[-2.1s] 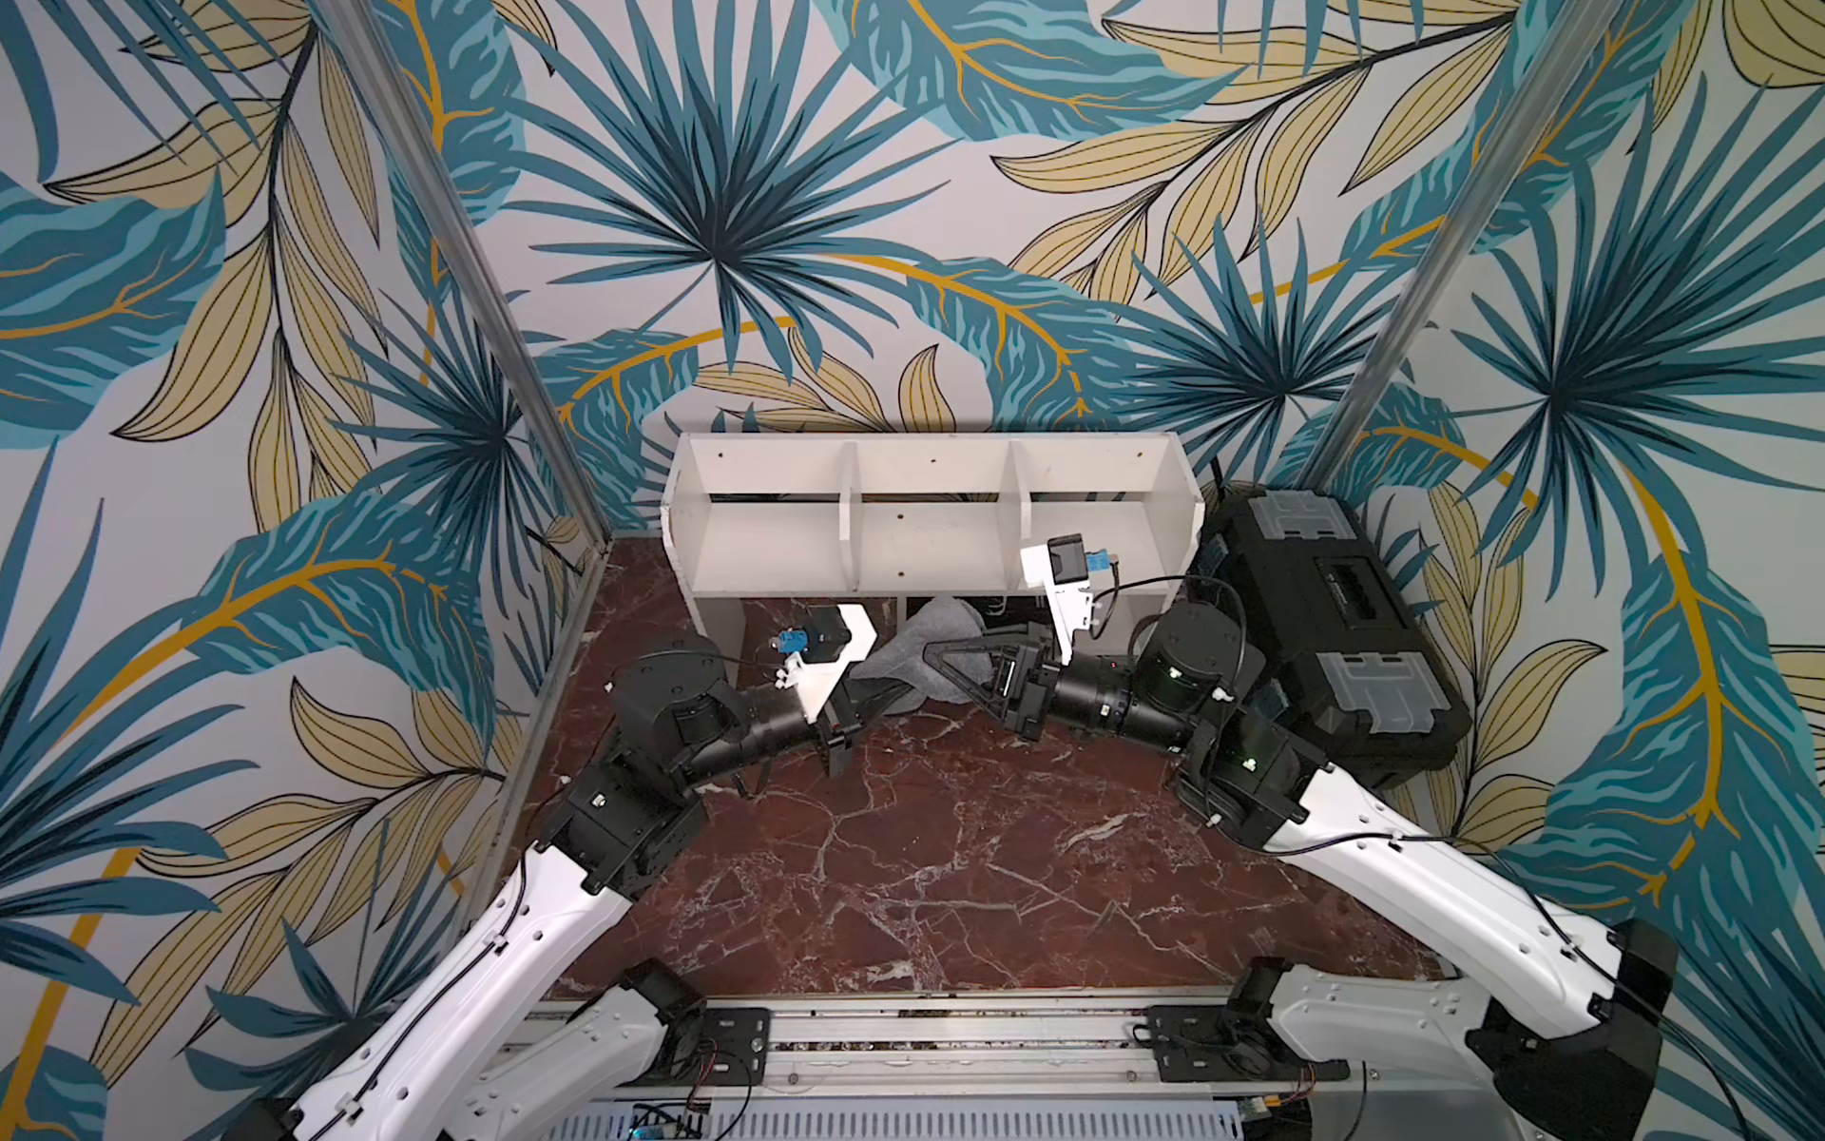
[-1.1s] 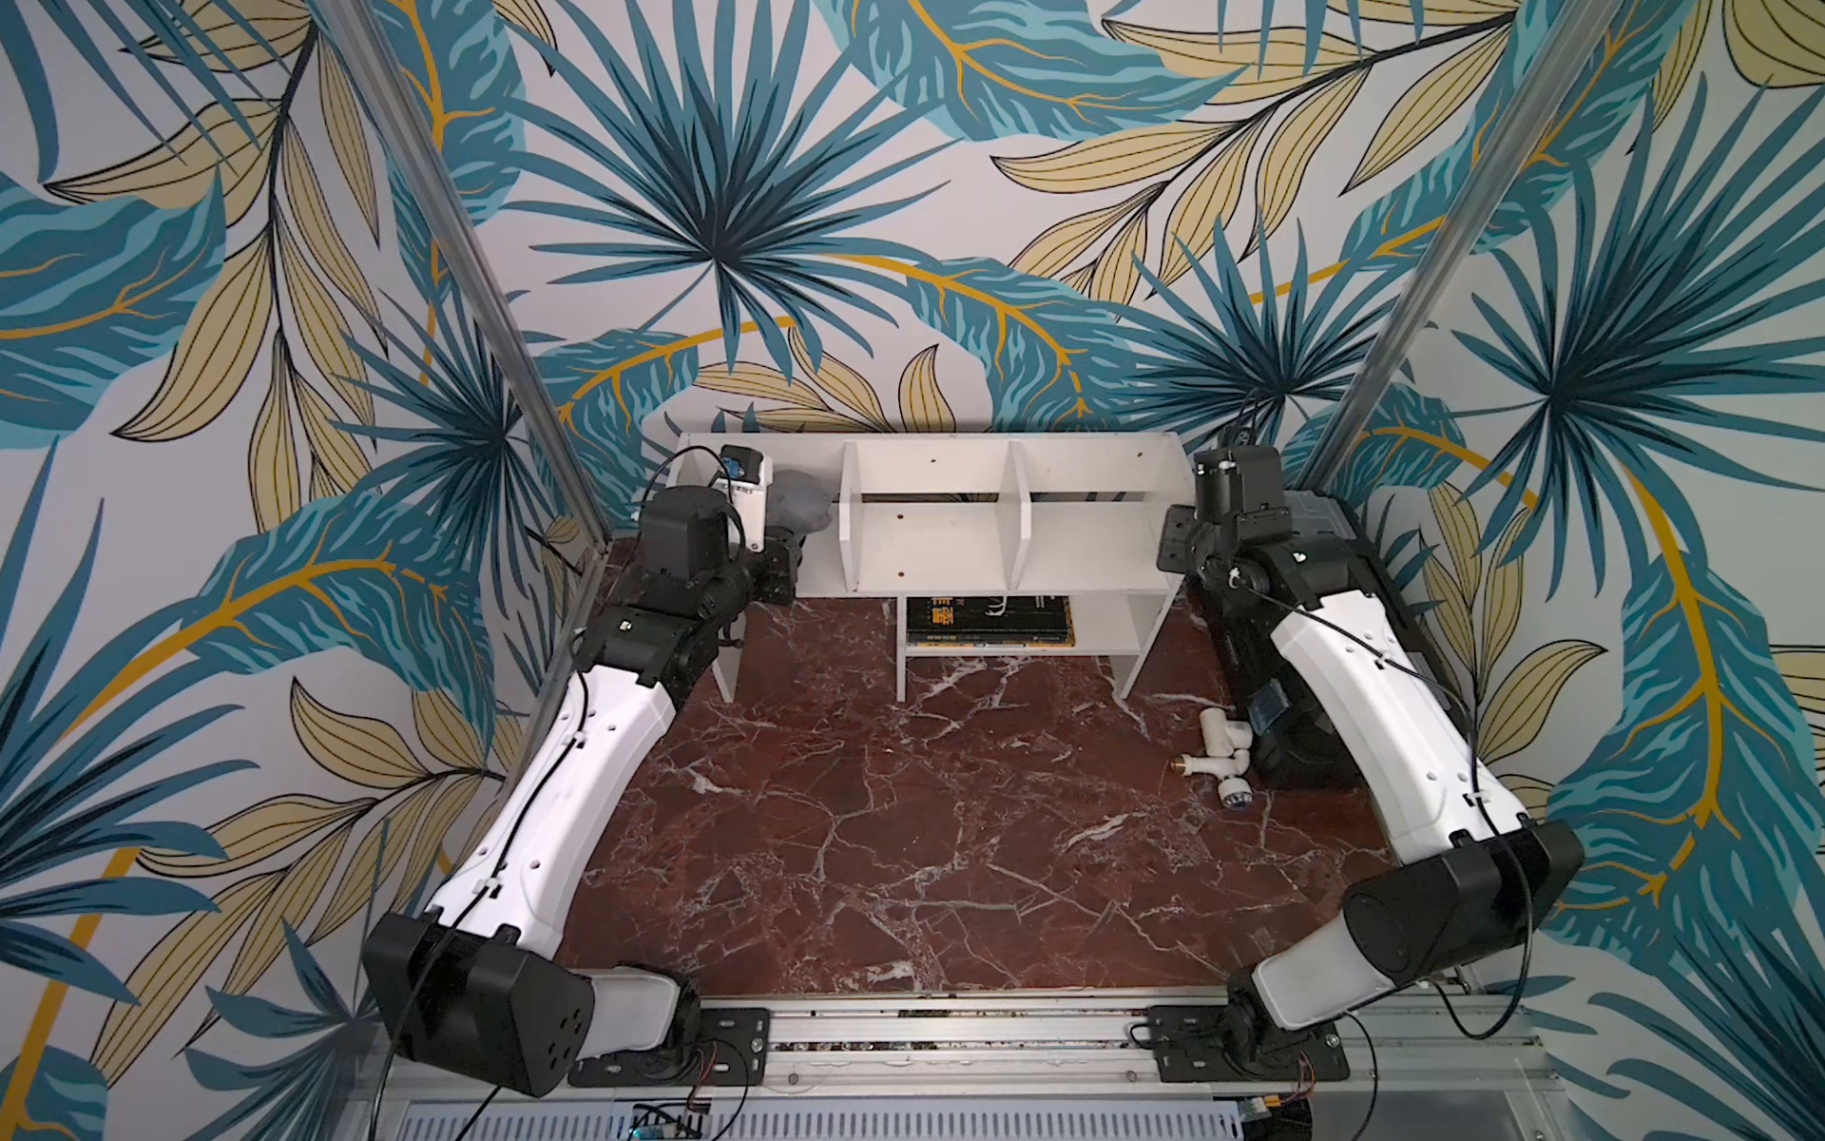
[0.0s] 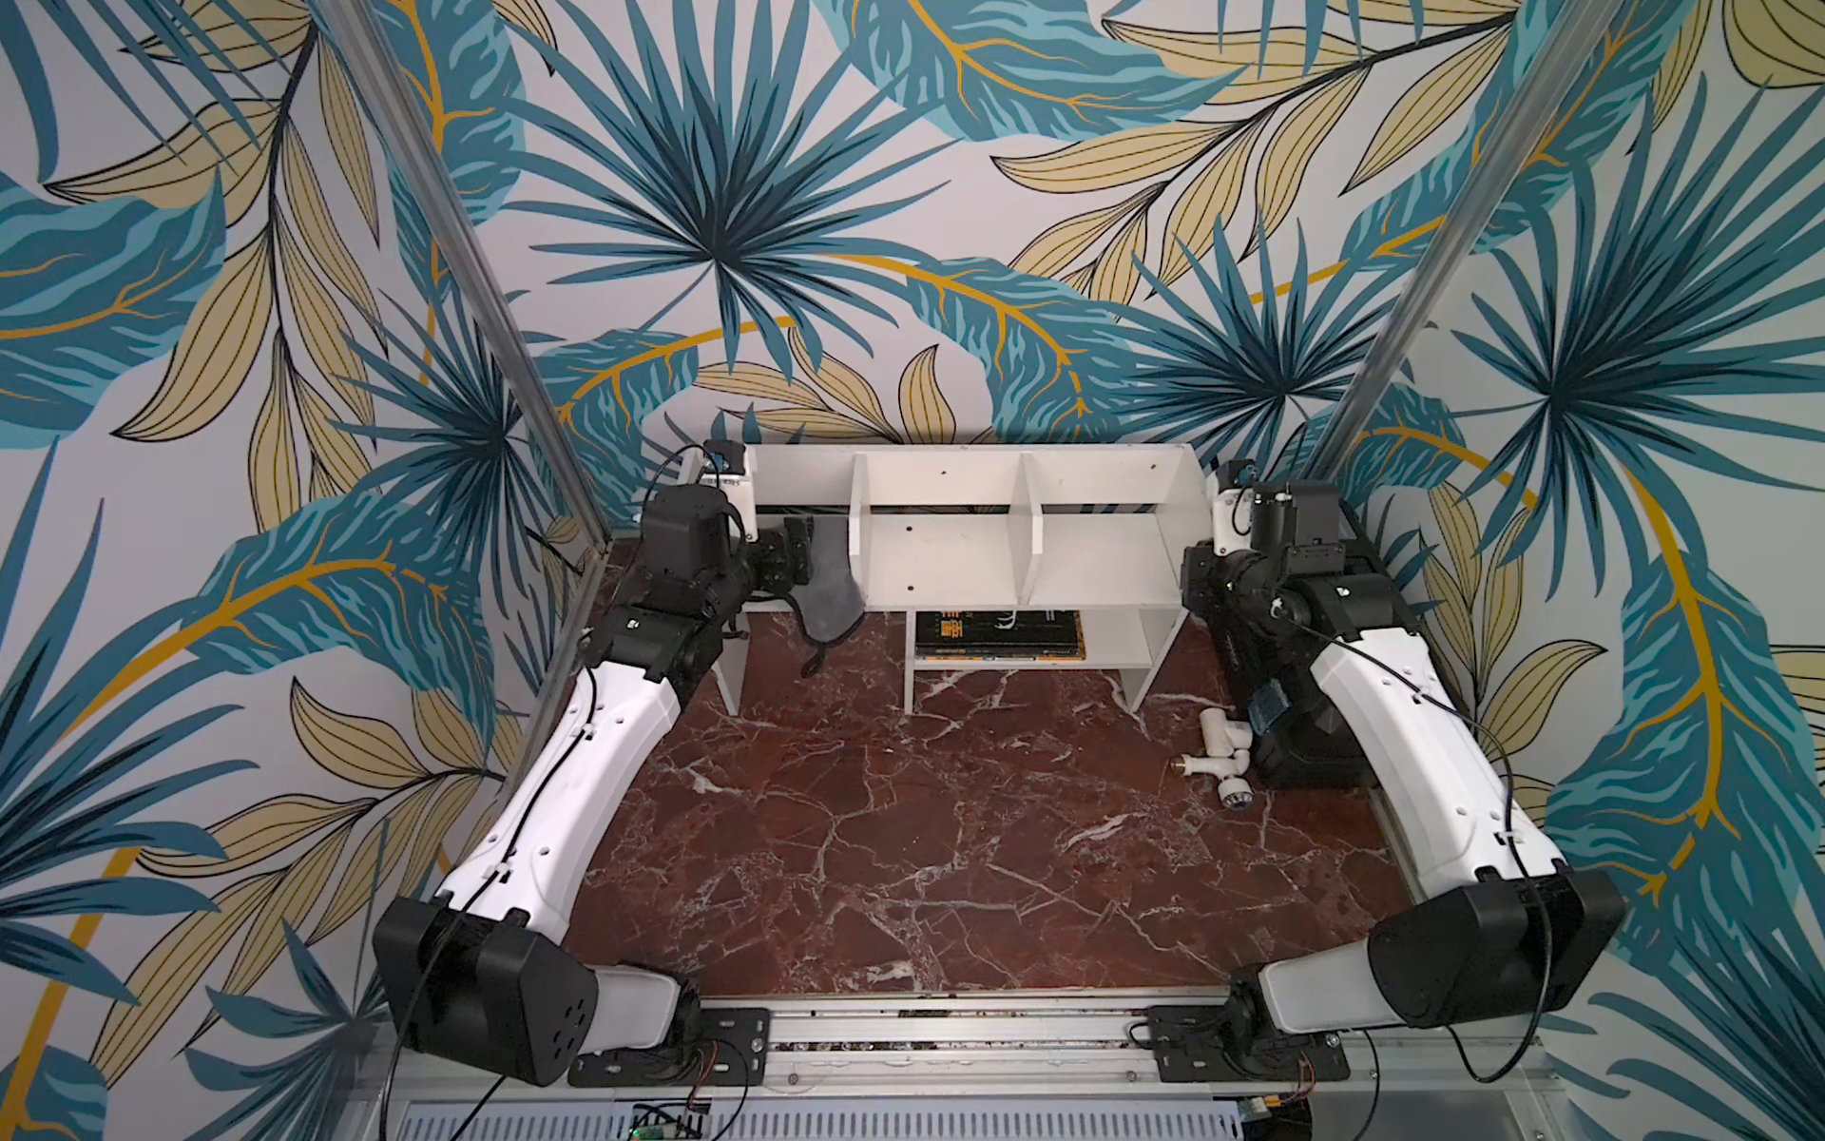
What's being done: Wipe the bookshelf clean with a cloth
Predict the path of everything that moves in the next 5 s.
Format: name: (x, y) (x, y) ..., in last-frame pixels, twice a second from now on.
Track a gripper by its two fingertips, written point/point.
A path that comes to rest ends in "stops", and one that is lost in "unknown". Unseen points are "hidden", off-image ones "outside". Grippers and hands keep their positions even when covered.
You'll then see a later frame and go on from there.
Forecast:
grey cloth: (821, 582) (819, 585) (819, 581) (807, 554) (801, 541) (808, 528) (799, 530) (805, 562) (809, 558) (801, 555) (796, 509)
left gripper: (816, 536)/(818, 548) (808, 563)/(813, 574) (823, 572)/(826, 583) (814, 542)/(821, 551) (803, 529)/(812, 538) (808, 517)/(817, 525) (797, 521)/(805, 530) (805, 562)/(811, 571) (815, 557)/(821, 565) (808, 555)/(814, 563) (793, 493)/(801, 503)

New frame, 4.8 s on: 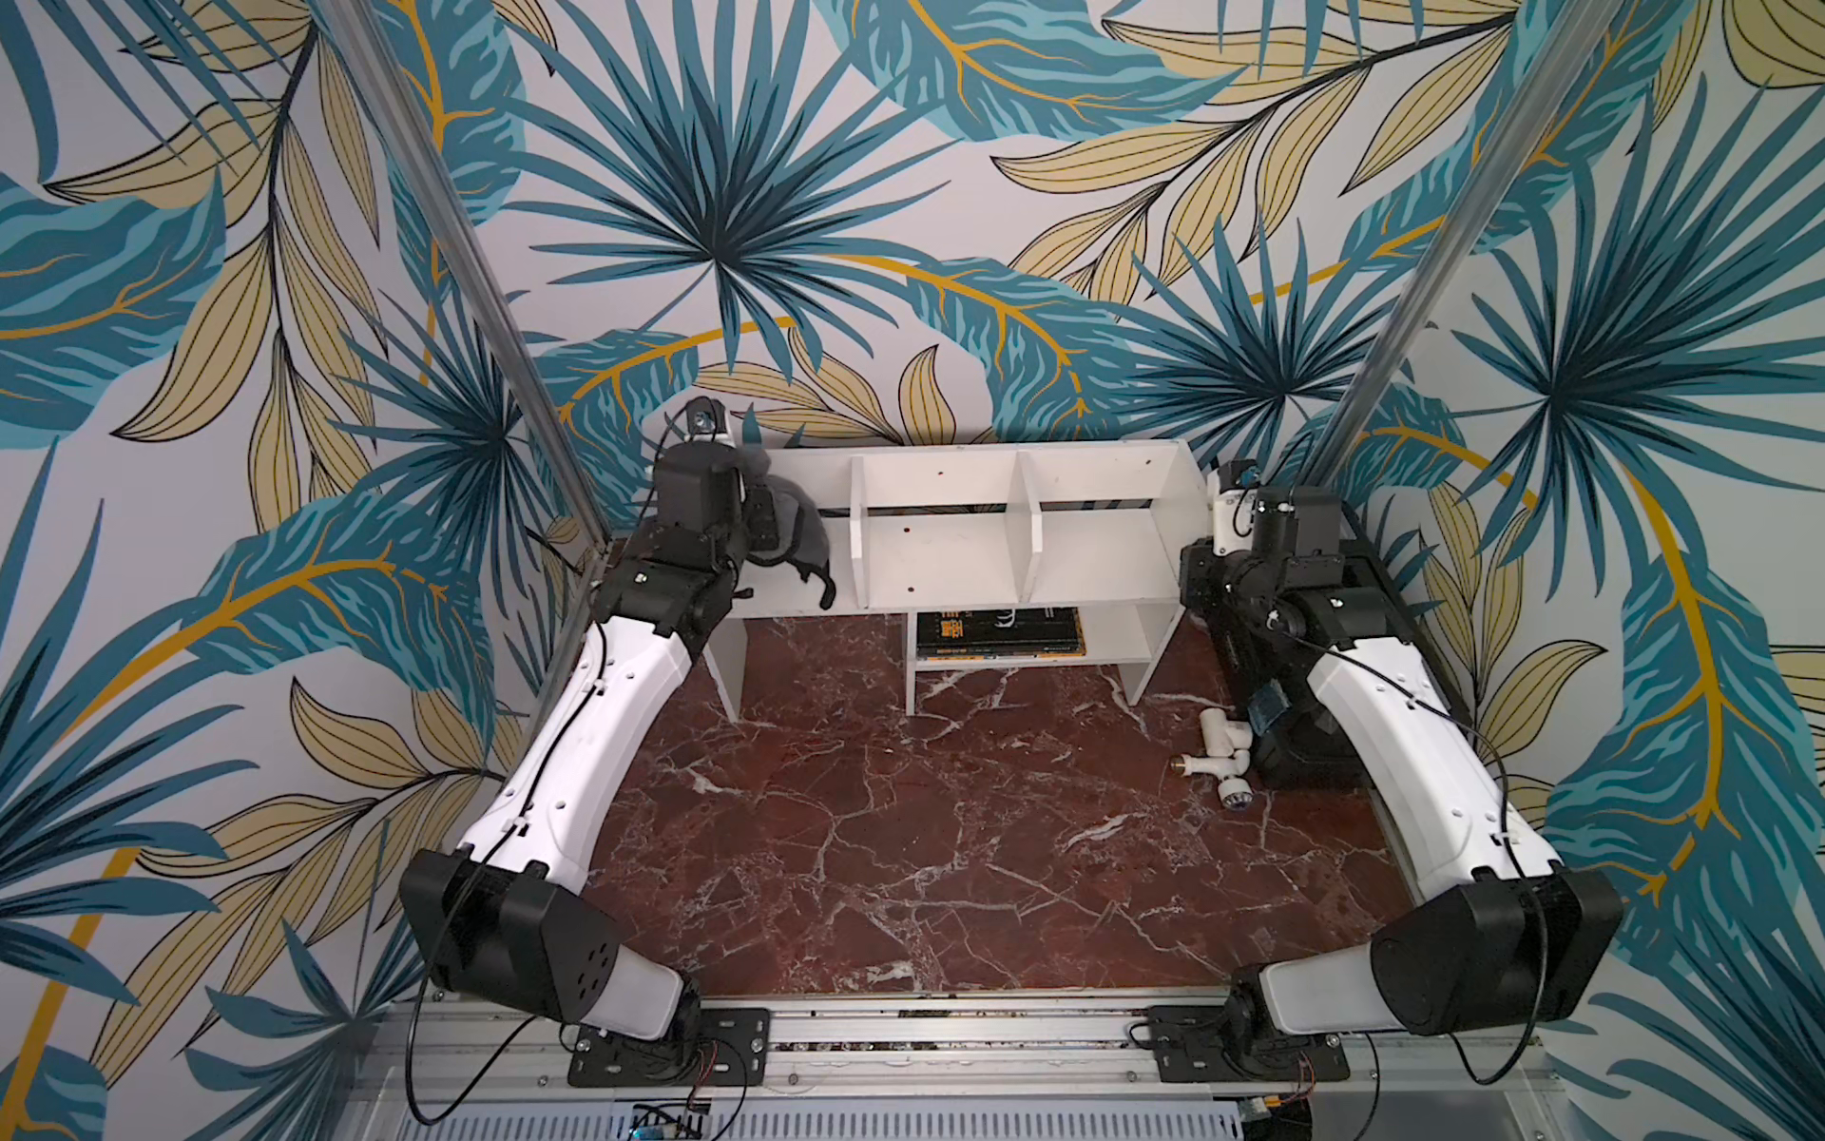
grey cloth: (781, 525) (826, 477) (845, 468) (753, 477) (780, 557) (781, 505) (883, 417) (980, 470) (981, 529) (964, 569) (952, 592)
left gripper: (773, 508)/(781, 516) (835, 465)/(841, 476) (858, 461)/(864, 472) (770, 476)/(778, 485) (788, 552)/(797, 561) (792, 509)/(798, 520) (886, 430)/(891, 441) (985, 475)/(991, 484) (988, 532)/(994, 541) (974, 567)/(980, 576) (903, 499)/(905, 539)

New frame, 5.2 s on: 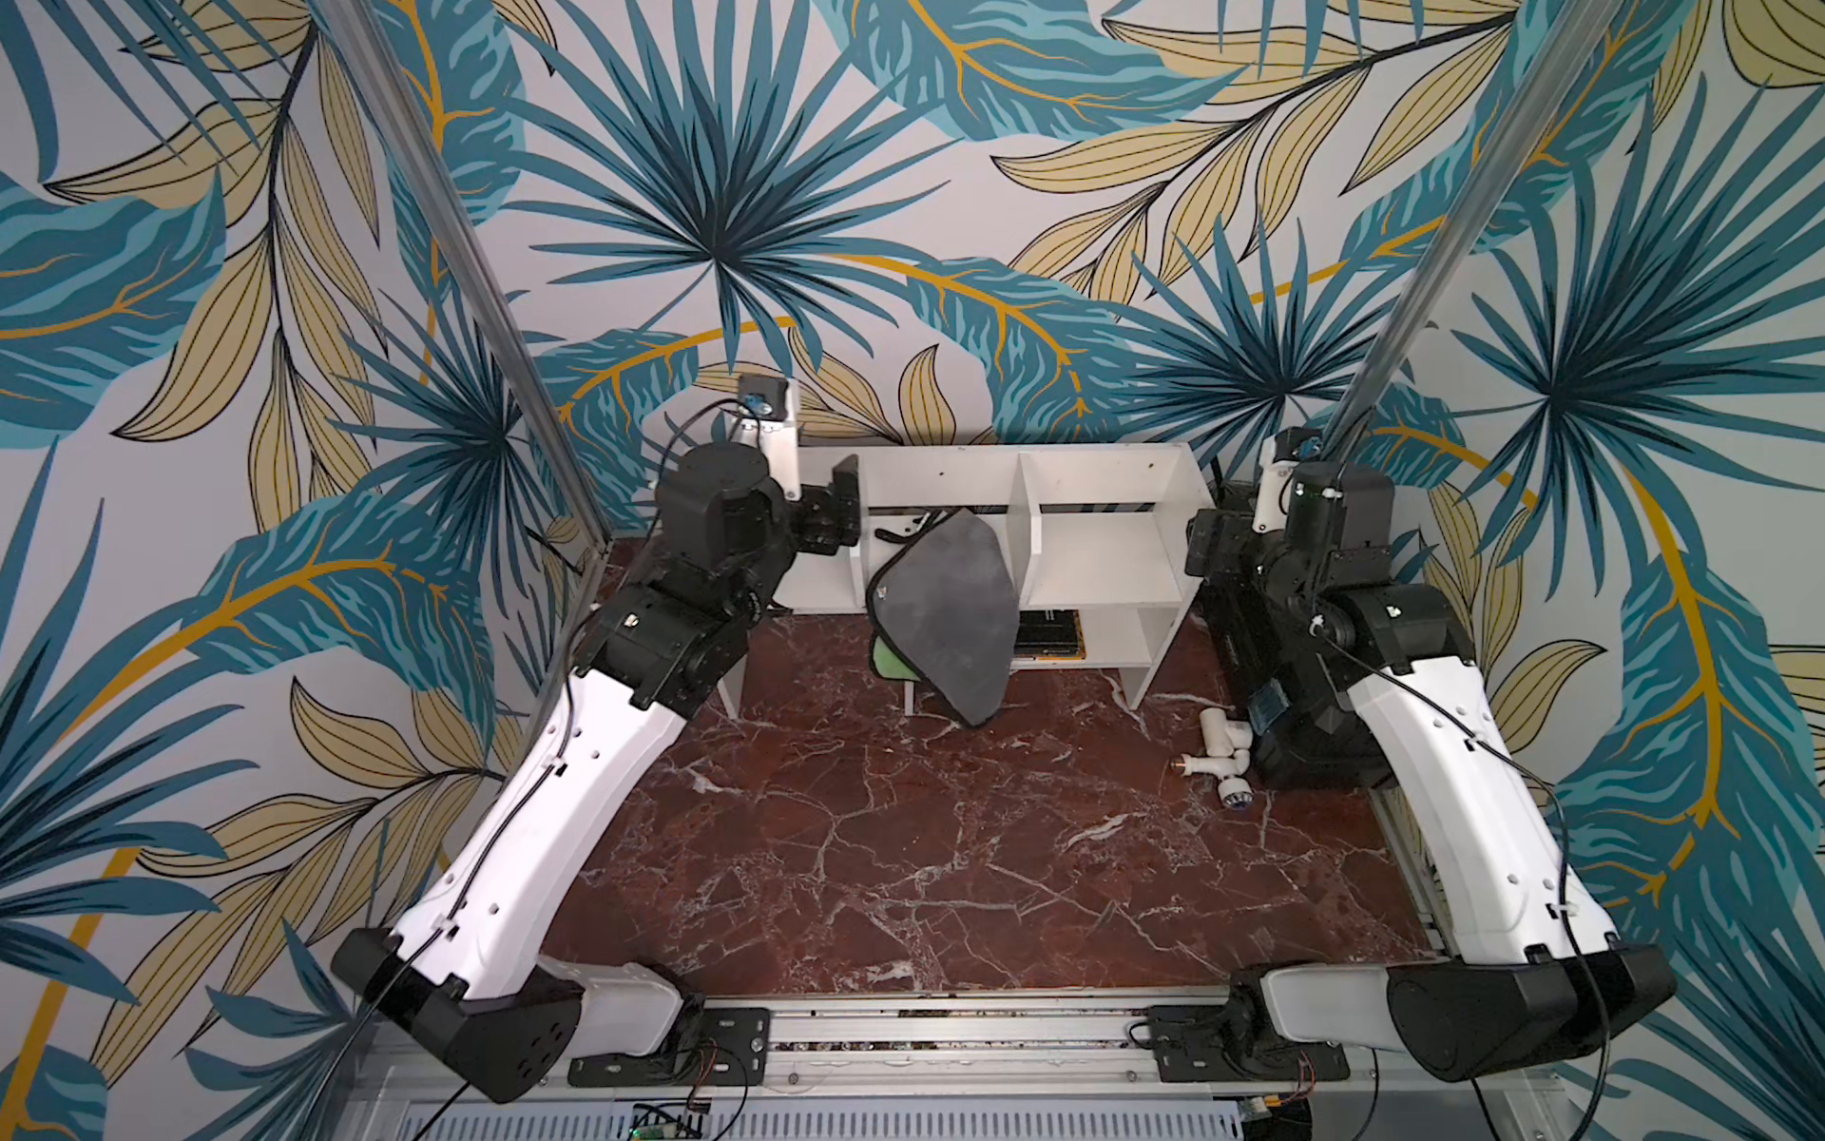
grey cloth: (944, 610) (948, 710) (944, 756) (945, 755) (955, 751) (1020, 692) (1129, 571) (1122, 581) (1121, 582) (1092, 579) (1121, 539)
left gripper: (853, 462)/(853, 522) (706, 505)/(726, 561) (708, 537)/(728, 586) (703, 533)/(723, 582) stops
right gripper: (1195, 516)/(1189, 565) (1104, 524)/(1112, 583) (948, 647)/(968, 703) (891, 794)/(913, 833) (922, 779)/(934, 803) (1038, 680)/(1039, 691) (1139, 536)/(1136, 547) (1105, 556)/(1102, 568) (1089, 557)/(1086, 568) (1061, 568)/(1058, 579) (1096, 505)/(1093, 516)

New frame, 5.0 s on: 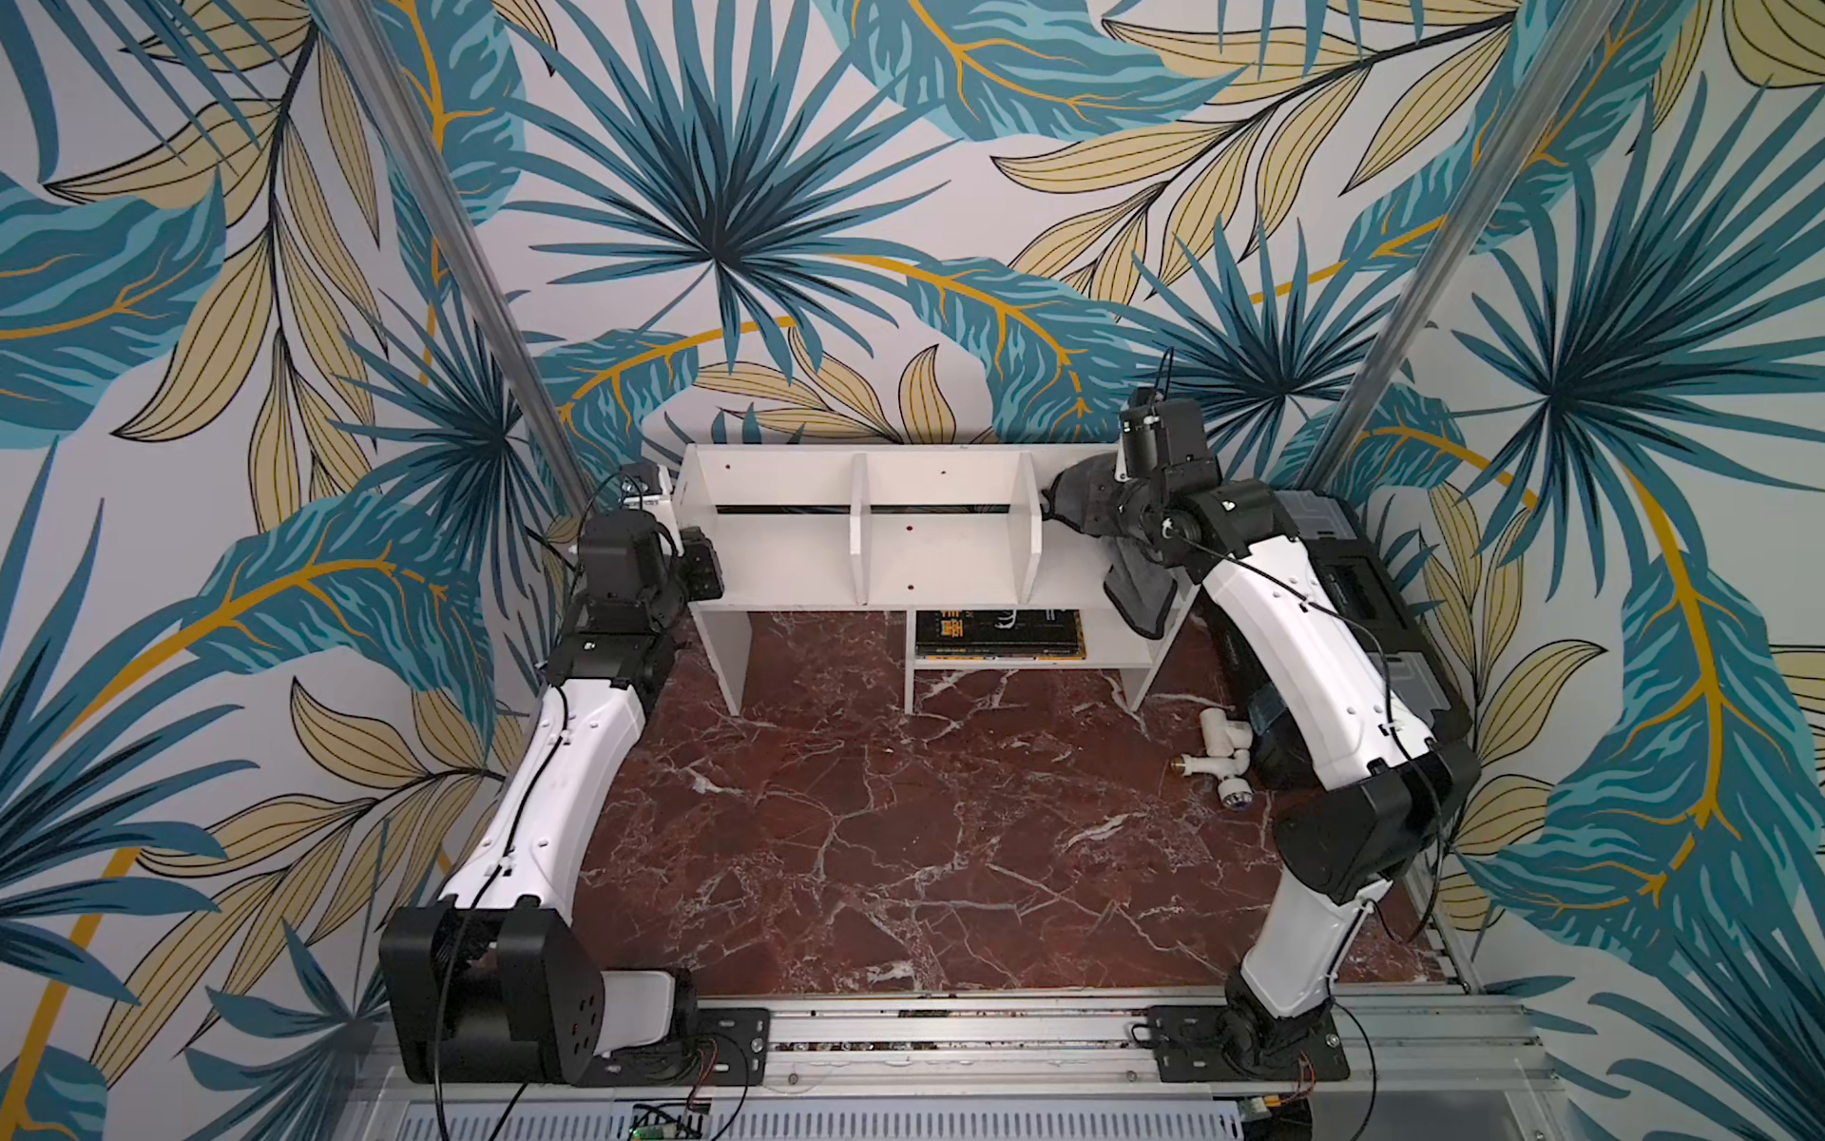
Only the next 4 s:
grey cloth: (1121, 536) (1118, 572) (1024, 732) (958, 816) stops
left gripper: (693, 533)/(713, 582) (693, 533)/(713, 582) (693, 529)/(713, 590) (761, 648)/(770, 705) (729, 605)/(751, 659) (608, 710)/(643, 713) (629, 694)/(722, 684) (636, 699)/(736, 690) (645, 698)/(745, 694)
right gripper: (1095, 502)/(1092, 513) (1109, 545)/(1106, 556) (1006, 704)/(1003, 716) (924, 779)/(930, 793) (1033, 715)/(1026, 766) (1133, 726)/(1144, 762) (1164, 706)/(1248, 719) (1159, 696)/(1262, 700) (1158, 696)/(1263, 699)

